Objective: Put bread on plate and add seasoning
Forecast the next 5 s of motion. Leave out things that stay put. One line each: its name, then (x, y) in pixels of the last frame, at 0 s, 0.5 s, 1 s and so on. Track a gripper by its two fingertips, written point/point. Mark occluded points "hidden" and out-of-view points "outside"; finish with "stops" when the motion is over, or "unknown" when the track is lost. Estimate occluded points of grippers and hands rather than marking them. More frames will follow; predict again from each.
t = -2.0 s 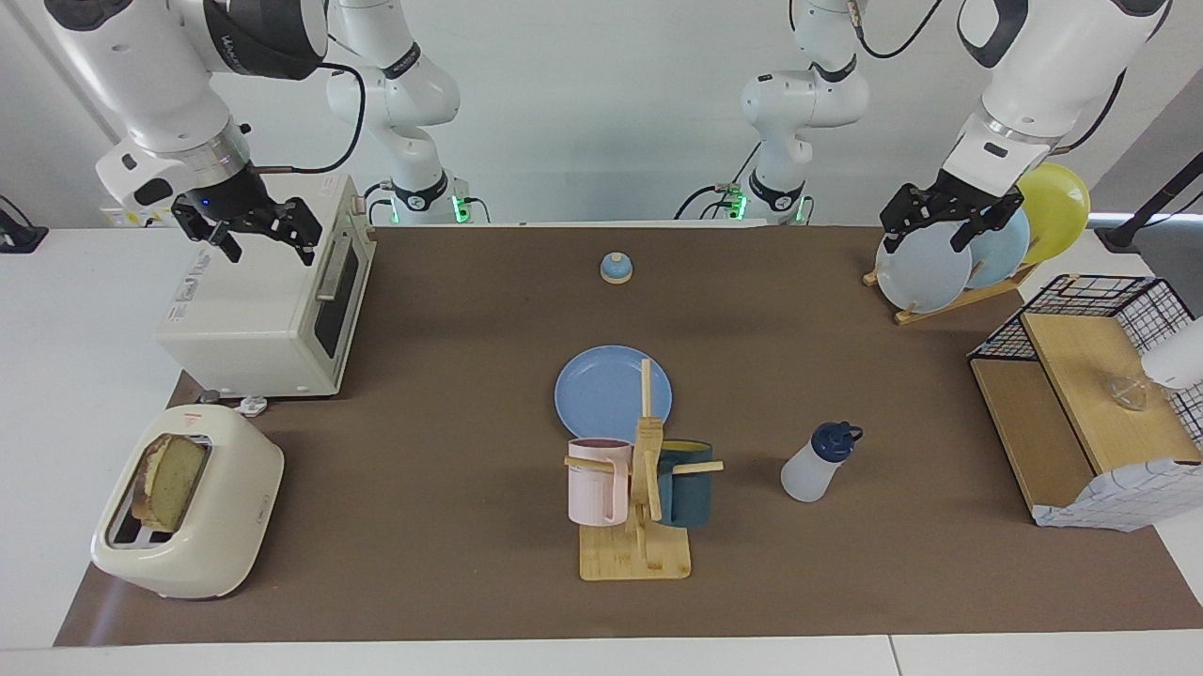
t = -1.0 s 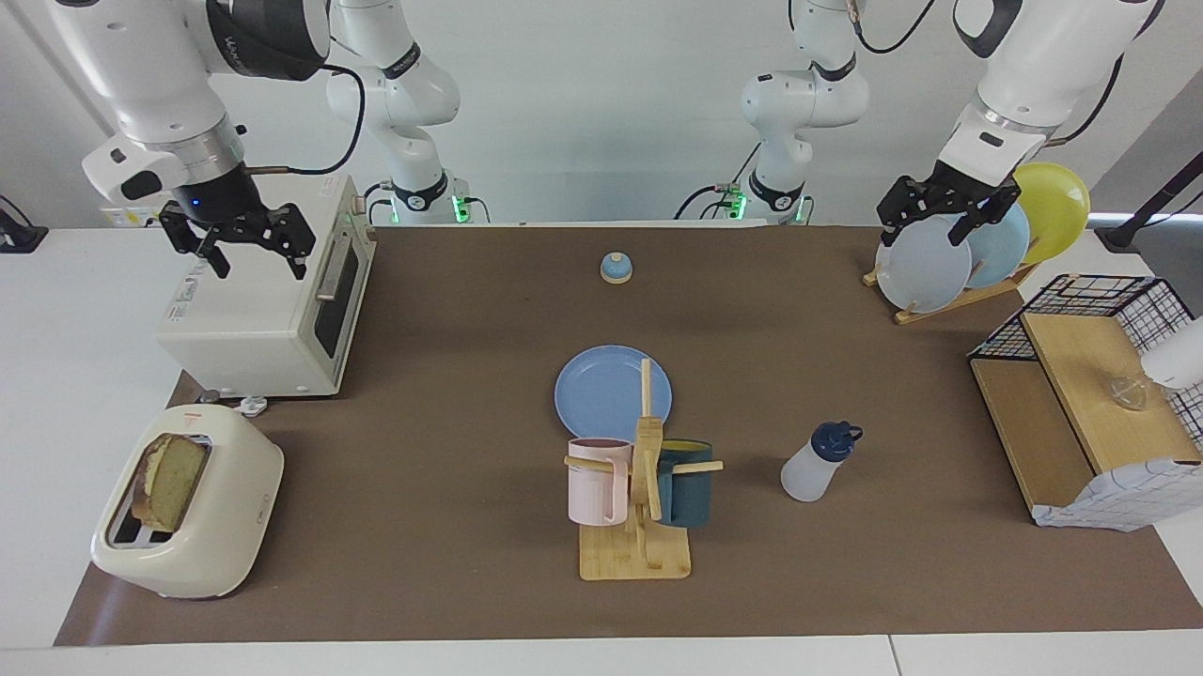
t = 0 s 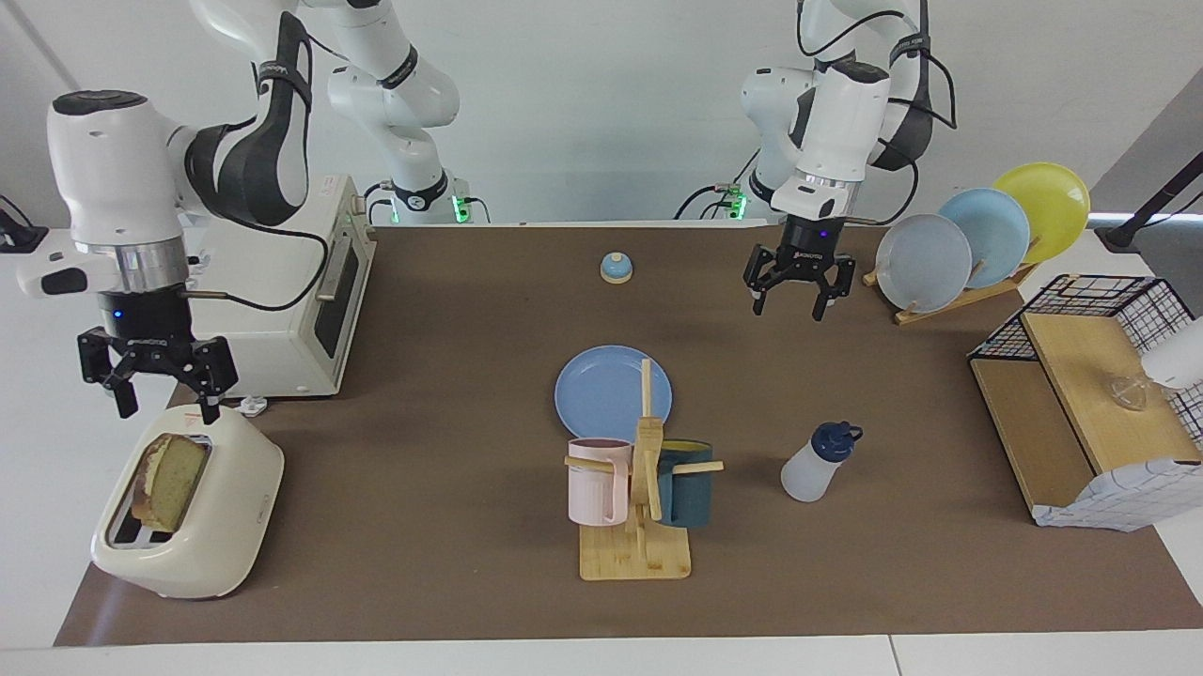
slice of bread: (169, 490) (169, 490) (169, 490) (171, 478) (176, 451) (232, 417) (387, 388) (511, 383) (609, 383) (639, 389) (627, 391)
robot's left gripper: (762, 312)/(817, 317) (755, 341)/(808, 347) (748, 380)/(798, 385) (756, 396)/(806, 401) (781, 430)/(833, 430) (783, 443)/(837, 443) (787, 461)/(840, 459) (791, 472)/(846, 469) (791, 476)/(845, 472) stops
robot's right gripper: (131, 415)/(208, 421) (114, 441)/(186, 450) (140, 463)/(180, 466) (164, 467)/(171, 467) (144, 442)/(151, 442) (193, 384)/(200, 384) (386, 354)/(393, 353) (532, 355)/(538, 354) (600, 362)/(605, 362) (638, 371)/(642, 371) (608, 384)/(613, 383)

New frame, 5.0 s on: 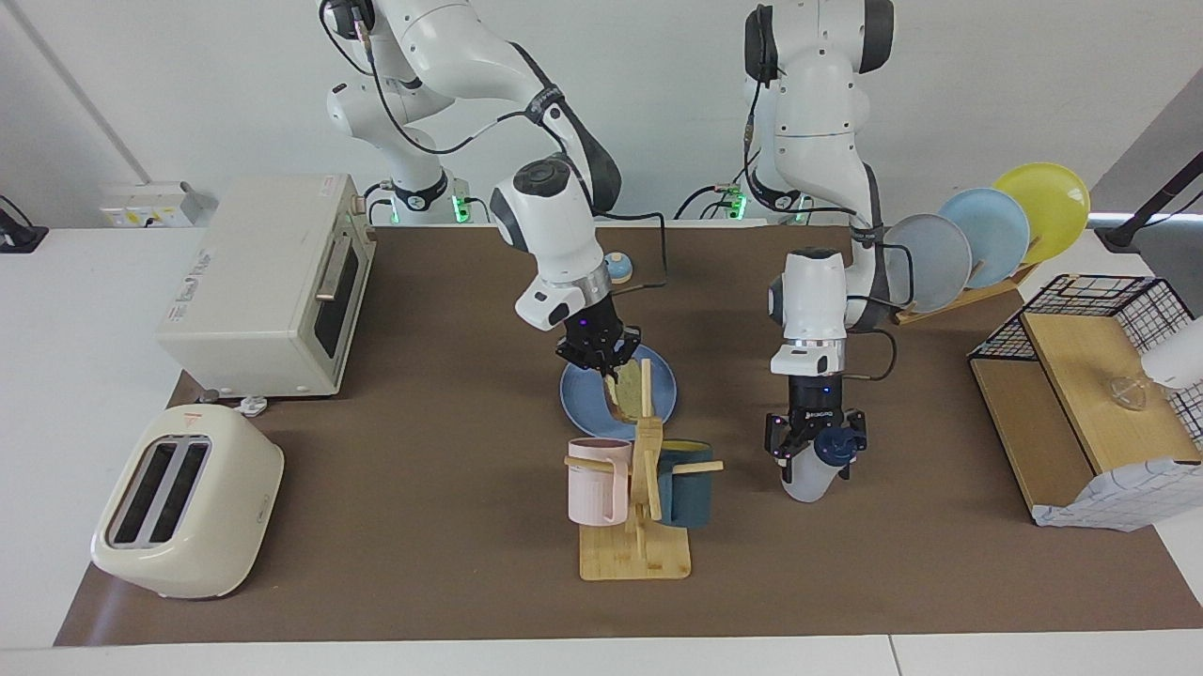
slice of bread: (628, 391) (601, 392) (592, 392) (594, 391) (602, 383) (617, 385) (630, 385) (621, 388) (607, 393) (600, 396) (597, 397)
seasoning bottle with blue cap: (820, 466) (823, 468) (831, 471) (834, 479) (831, 486) (825, 460) (827, 432) (844, 393) (860, 353) (858, 324) (854, 304)
robot's left gripper: (791, 482)/(844, 478) (810, 490)/(840, 488) (817, 493)/(843, 491) (820, 502)/(847, 501) (818, 503)/(847, 503) (808, 478)/(838, 479) (806, 449)/(837, 451) (815, 409)/(847, 413) (837, 368)/(869, 375) (840, 332)/(870, 344) (834, 306)/(862, 322)
robot's right gripper: (609, 384)/(614, 383) (579, 384)/(584, 384) (564, 384)/(568, 383) (572, 380)/(576, 380) (591, 375)/(595, 376) (602, 376)/(605, 377) (615, 374)/(618, 375) (599, 381)/(603, 381) (586, 385)/(589, 385) (570, 393)/(573, 393) (550, 388)/(584, 389)

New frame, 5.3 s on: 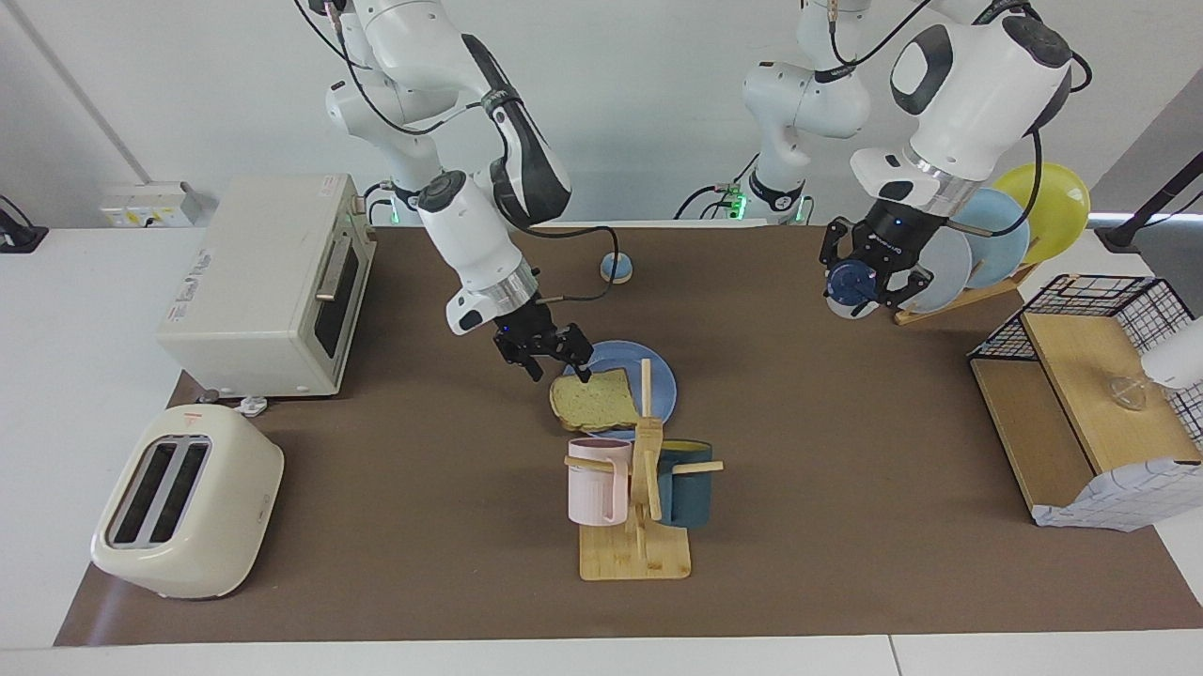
seasoning bottle with blue cap: (851, 289) (847, 278) (809, 265) (765, 252) (748, 244) (743, 242) stops
robot's left gripper: (832, 296)/(858, 313) (834, 282)/(855, 302) (799, 270)/(814, 292) (755, 256)/(766, 278) (740, 250)/(750, 272) (734, 247)/(743, 269) (730, 244)/(739, 266) stops
robot's right gripper: (541, 380)/(586, 381) (539, 366)/(587, 365) (536, 328)/(587, 319) (614, 248)/(668, 231) (647, 218)/(700, 199) (656, 199)/(698, 182) (673, 238)/(709, 225) (688, 226)/(722, 213) (690, 222)/(718, 212) (697, 221)/(708, 217) (701, 220)/(702, 219)

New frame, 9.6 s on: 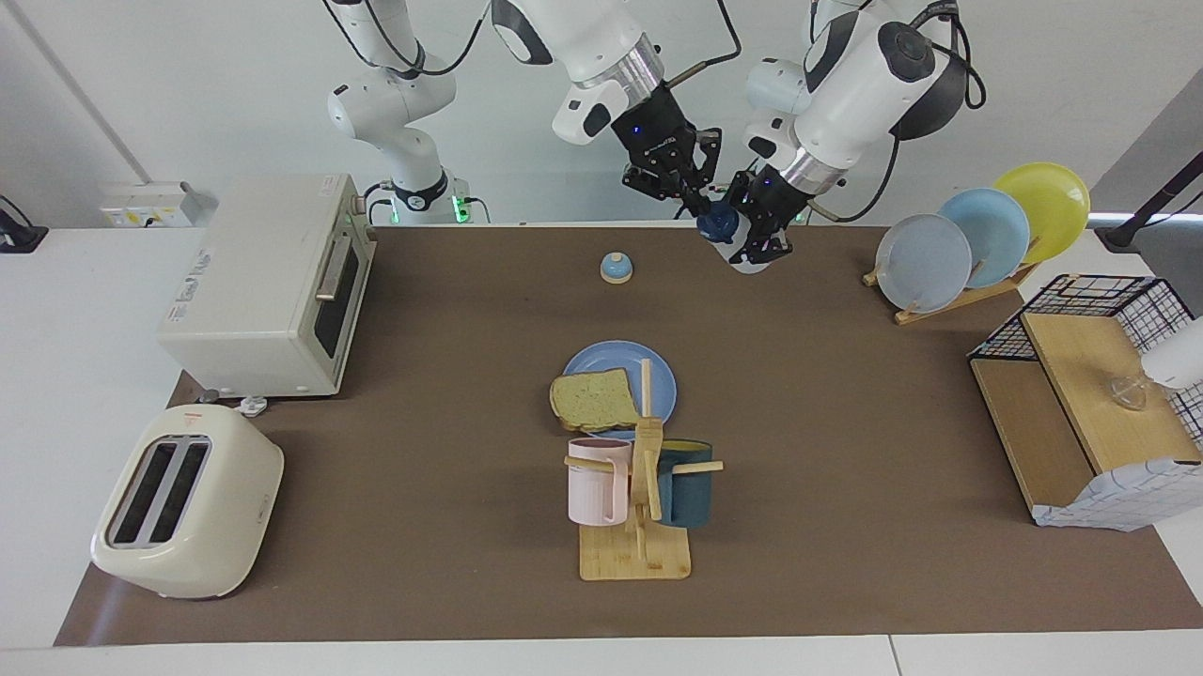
seasoning bottle with blue cap: (735, 237) (733, 237) (731, 235) (730, 235) (729, 235) (729, 235) (731, 241) (731, 248) (716, 259) (682, 286) (674, 315)
robot's left gripper: (726, 239)/(736, 262) (724, 239)/(735, 261) (722, 237)/(733, 260) (722, 238)/(733, 260) (722, 238)/(733, 260) (719, 237)/(730, 259) (727, 244)/(738, 264) (733, 256)/(743, 274) (726, 265)/(733, 281) (698, 295)/(702, 310) (691, 322)/(693, 337)
robot's right gripper: (700, 214)/(707, 211) (696, 217)/(703, 215) (683, 228)/(691, 226) (658, 242)/(682, 236) (457, 302)/(523, 297) (287, 286)/(354, 290) (284, 262)/(352, 263) (268, 249)/(338, 254) (265, 254)/(334, 259) stops

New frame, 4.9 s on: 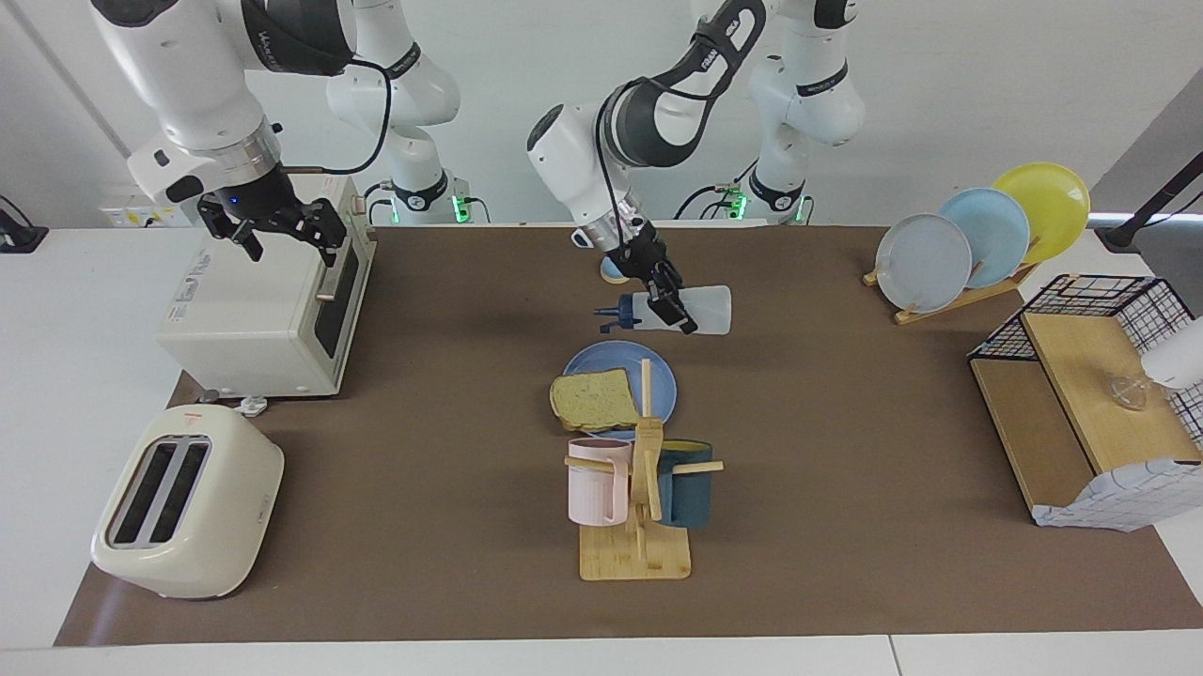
seasoning bottle with blue cap: (673, 310) (677, 344) (679, 349) (673, 359) (706, 373) (718, 377) (697, 365) (678, 354) (717, 385) (663, 358) (648, 342)
robot's left gripper: (693, 315)/(695, 330) (697, 350)/(695, 364) (701, 355)/(697, 370) (697, 365)/(689, 379) (722, 376)/(714, 391) (744, 384)/(737, 399) (666, 337)/(655, 348) (695, 355)/(687, 368) (746, 394)/(740, 409) (685, 367)/(676, 380) (662, 347)/(655, 357)

